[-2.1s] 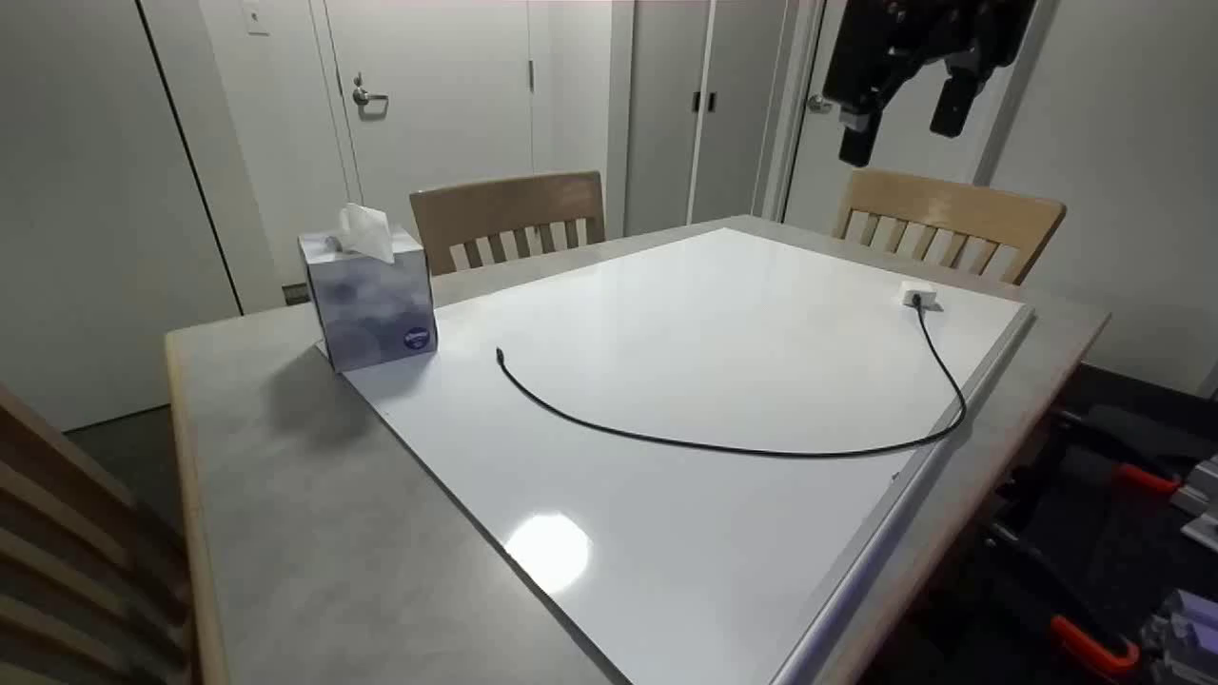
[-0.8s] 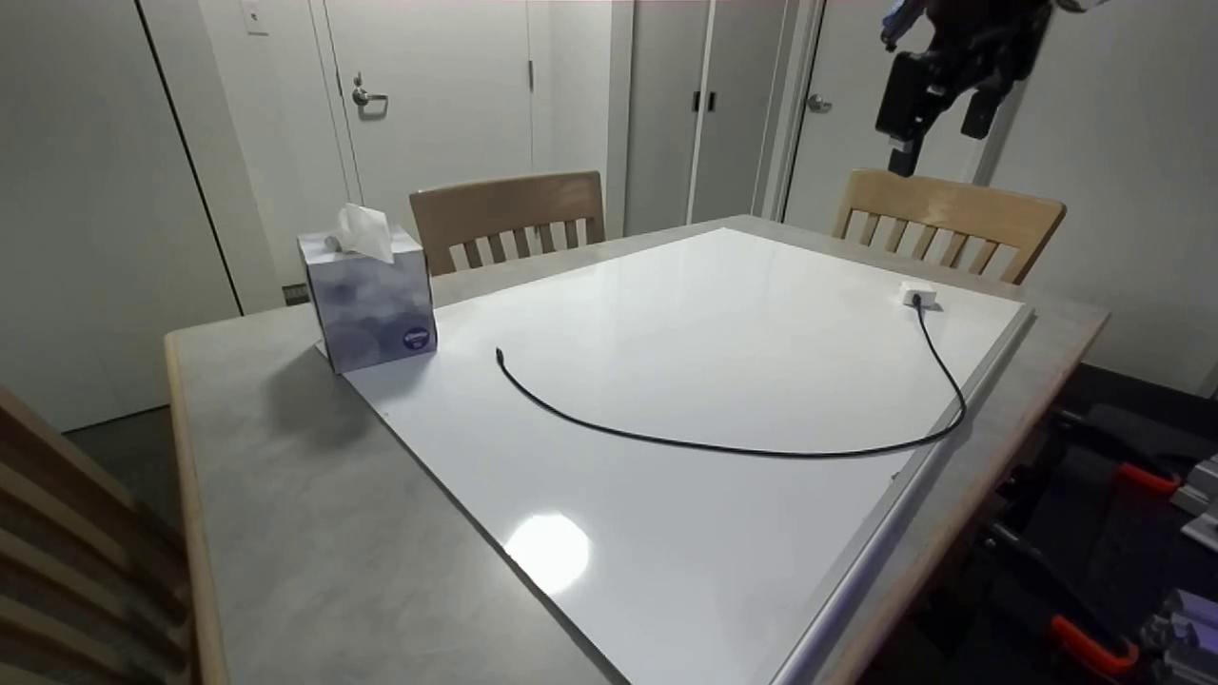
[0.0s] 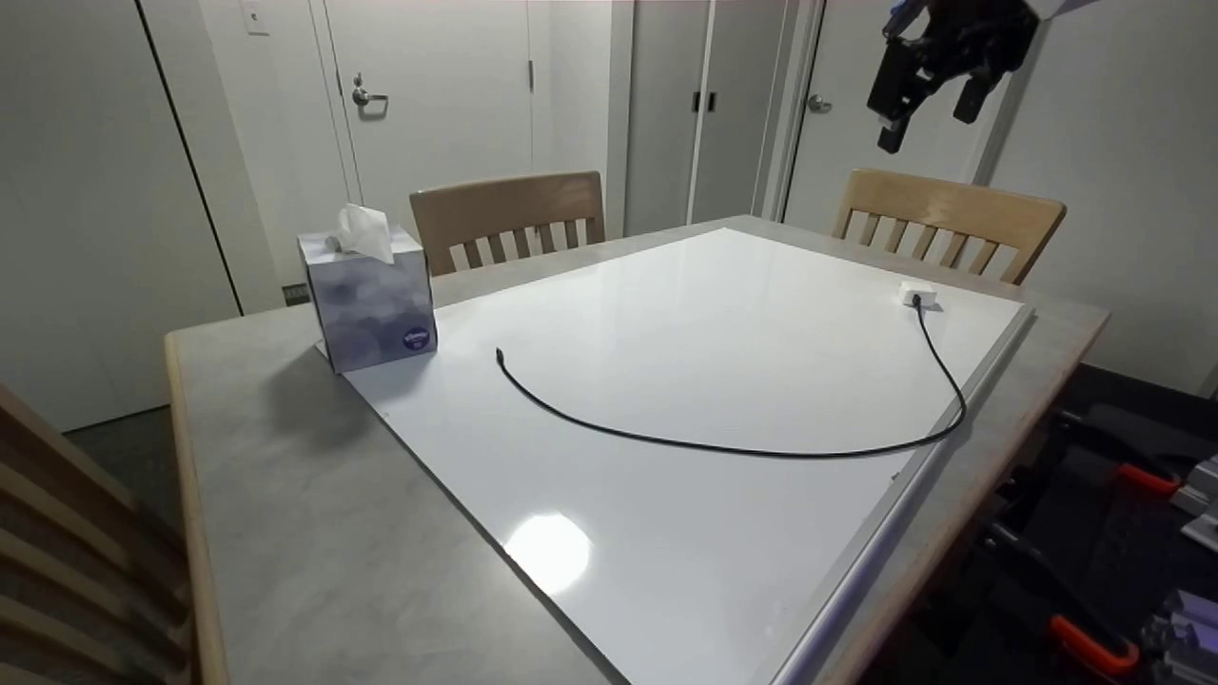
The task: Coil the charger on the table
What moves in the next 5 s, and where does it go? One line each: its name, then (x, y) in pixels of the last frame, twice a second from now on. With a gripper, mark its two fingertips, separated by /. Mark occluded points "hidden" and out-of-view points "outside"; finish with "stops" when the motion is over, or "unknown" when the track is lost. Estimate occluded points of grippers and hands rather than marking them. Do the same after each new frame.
gripper: (956, 116)/(889, 145) (1000, 125)/(918, 145) (993, 123)/(916, 129) (1014, 159)/(940, 155) (1002, 182)/(933, 169) (1037, 202)/(969, 183) (1032, 202)/(965, 182) (1038, 225)/(973, 210) (1011, 242)/(950, 231) (999, 267)/(939, 255) (990, 280)/(933, 270)

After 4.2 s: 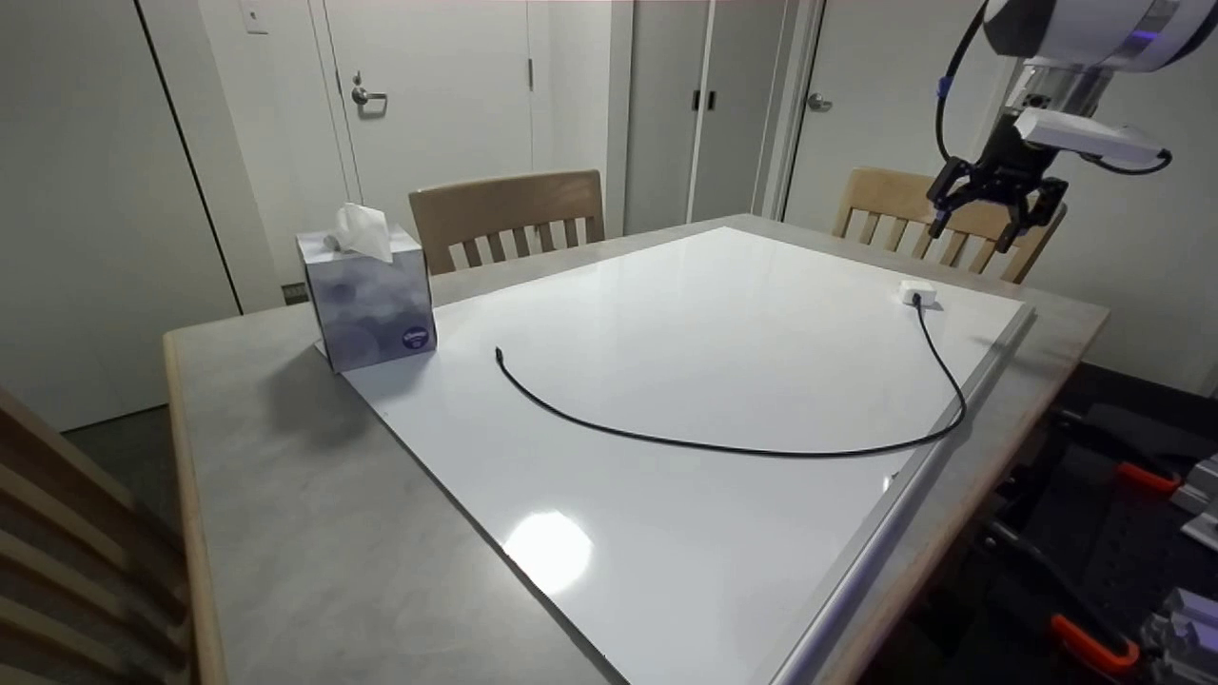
white charger with black cable: (780, 400) (780, 400) (780, 400) (780, 400) (780, 400) (780, 400) (780, 400) (780, 399) (782, 398) (777, 396) (757, 387)
gripper: (999, 250)/(939, 239) (999, 275)/(940, 264) (982, 283)/(926, 274) (965, 291)/(912, 281) (962, 290)/(909, 282) (956, 285)/(904, 280) (941, 287)/(889, 281) (967, 297)/(912, 290) (951, 301)/(921, 298) (932, 294)/(905, 292) (848, 261)/(826, 260)

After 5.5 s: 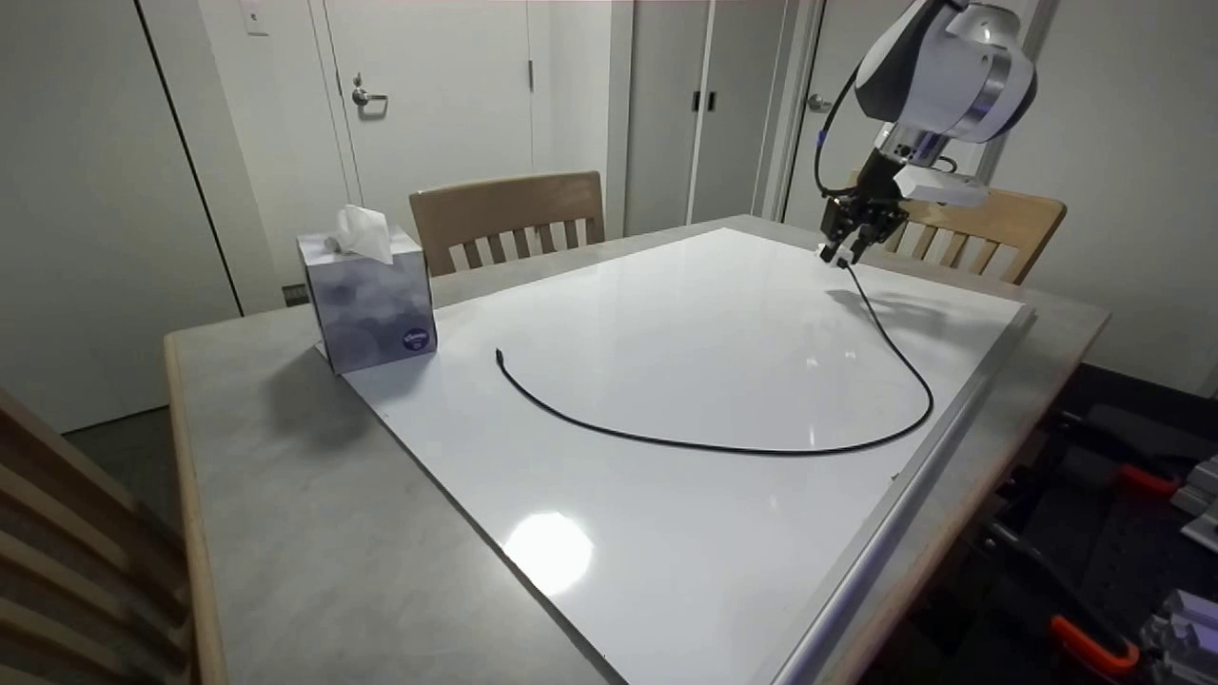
white charger with black cable: (754, 386) (728, 377) (719, 375) (717, 377) (718, 381) (724, 385) (727, 387) (729, 390) (724, 389) (711, 384) (700, 383)
gripper: (849, 261)/(828, 260) (767, 238)/(752, 238) (757, 239)/(742, 239) (712, 250)/(703, 251) (714, 253)/(707, 254) (691, 287)/(691, 285) (693, 290)/(693, 288) (688, 312)/(699, 309) (687, 322)/(695, 323) (670, 295)/(668, 303) (648, 297)/(646, 306)

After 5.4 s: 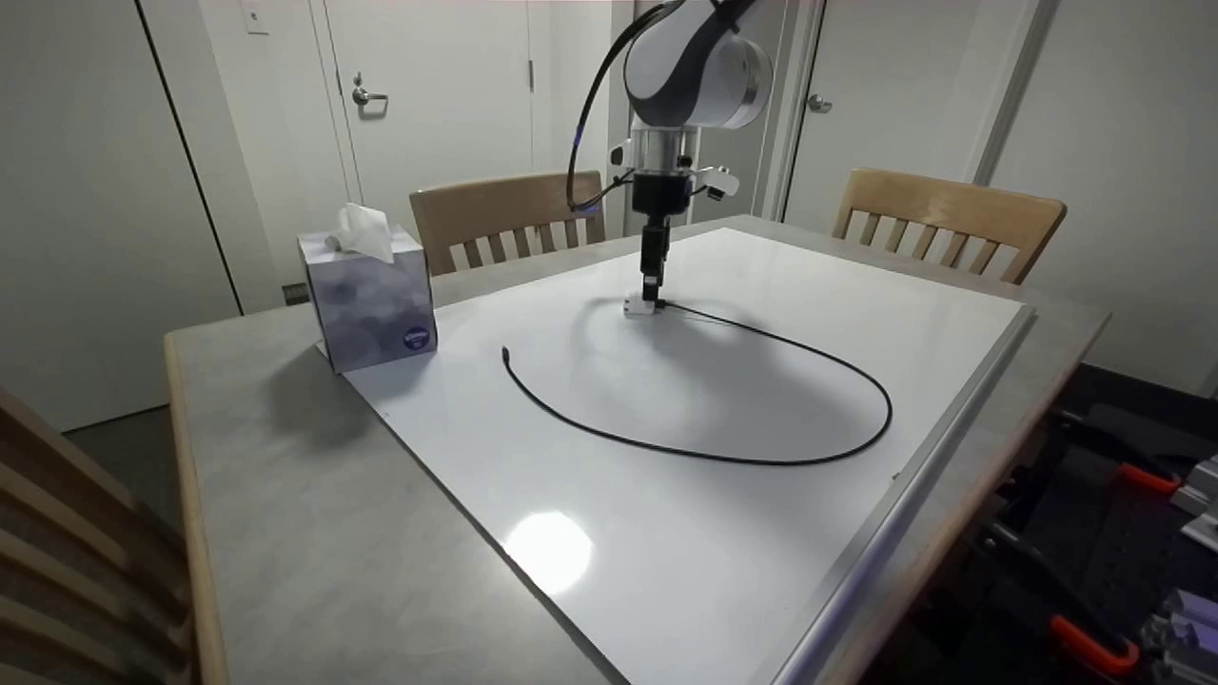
gripper: (655, 287)/(652, 301) (670, 264)/(671, 268) (677, 260)/(656, 264) (644, 273)/(593, 283) (639, 279)/(584, 289) (660, 255)/(599, 282) (610, 260)/(548, 293) (553, 263)/(486, 282) (551, 287)/(479, 307) (553, 315)/(480, 335) (555, 329)/(482, 348)

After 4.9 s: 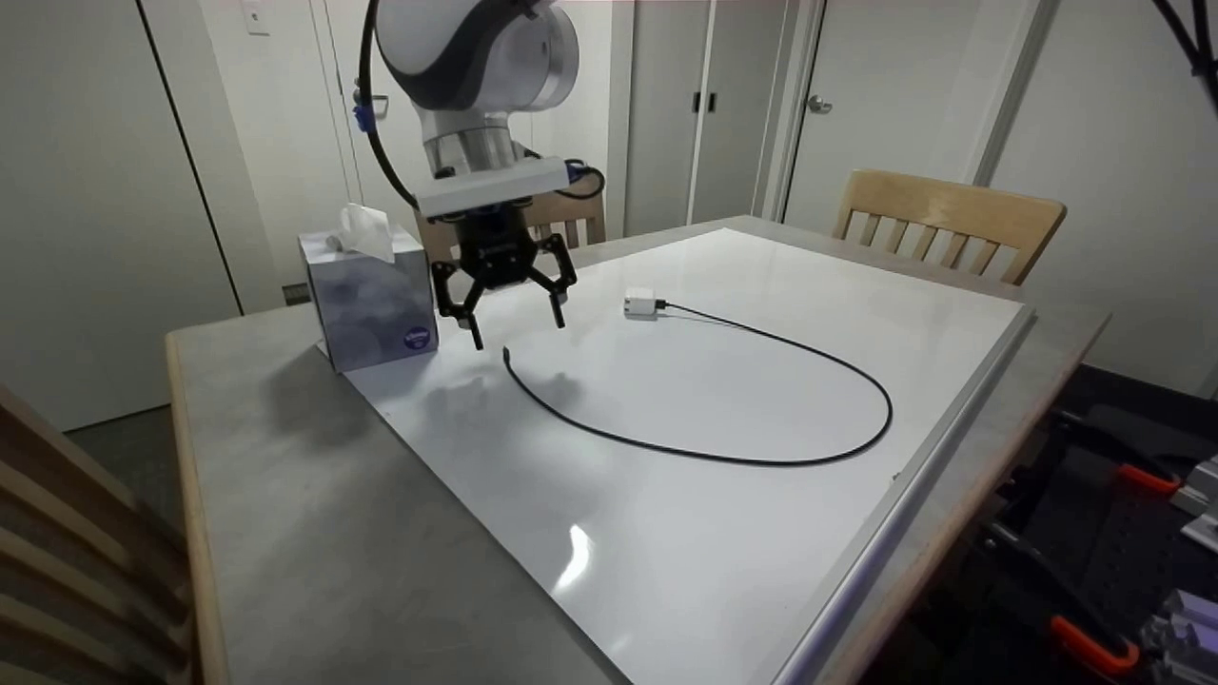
gripper: (557, 328)/(484, 348) (545, 329)/(474, 343) (541, 334)/(469, 348) (531, 352)/(468, 363) (505, 359)/(466, 364) (503, 363)/(462, 366) (526, 367)/(457, 369) (491, 374)/(457, 371) (478, 378)/(475, 378) (497, 377)/(494, 377) (559, 348)/(556, 348)

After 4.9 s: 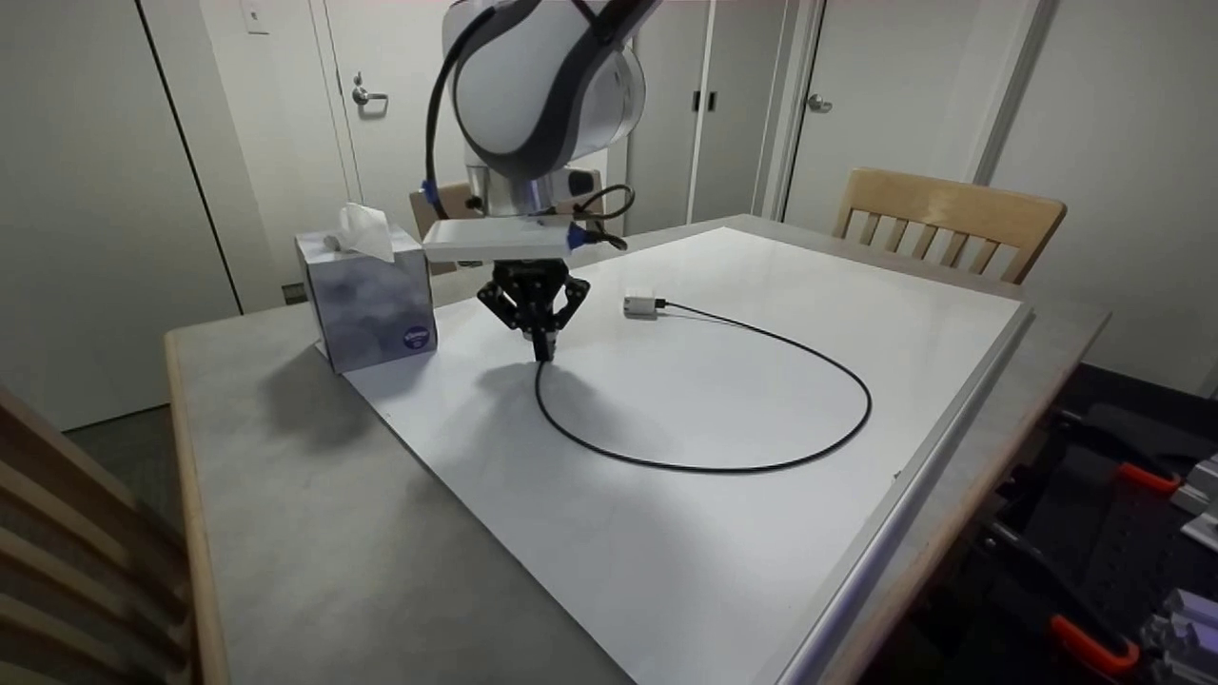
white charger with black cable: (695, 386) (697, 378) (700, 370) (699, 355) (695, 349) (696, 348) (693, 340) (695, 337) (697, 339) (698, 324) (697, 327)
gripper: (547, 357)/(544, 357) (561, 345)/(558, 345) (565, 325)/(563, 325) (584, 299)/(582, 299) (600, 292)/(599, 291) (604, 293)/(602, 293) (626, 276)/(626, 276) (664, 283)/(664, 282) (674, 288)/(674, 287) (733, 269)/(734, 268) (765, 273)/(765, 272)

